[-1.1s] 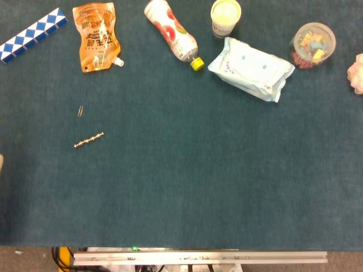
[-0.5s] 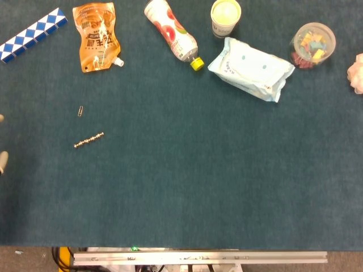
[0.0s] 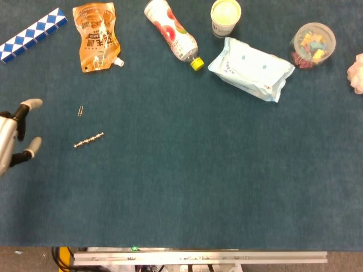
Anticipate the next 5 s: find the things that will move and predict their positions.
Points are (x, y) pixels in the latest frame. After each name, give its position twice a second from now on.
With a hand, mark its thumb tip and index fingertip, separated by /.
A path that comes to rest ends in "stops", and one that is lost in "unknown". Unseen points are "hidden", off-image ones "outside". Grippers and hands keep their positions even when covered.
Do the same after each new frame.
five-fingered robot hand: (39, 138)/(41, 102) (72, 139)/(75, 113) (95, 141)/(95, 127) (99, 143)/(98, 130) (101, 146)/(99, 132) (104, 150)/(103, 137) (105, 153)/(104, 142) (107, 150)/(105, 141) (106, 148)/(105, 142) (105, 147)/(103, 142) (103, 142)/(100, 138)

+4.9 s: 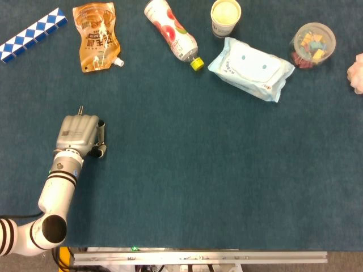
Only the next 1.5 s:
metal bead stick: (89, 146) (82, 131) (102, 121) (104, 108)
five-fingered robot hand: (104, 146)/(102, 141) (98, 129)/(94, 125) (116, 117)/(112, 114) (117, 104)/(113, 101)

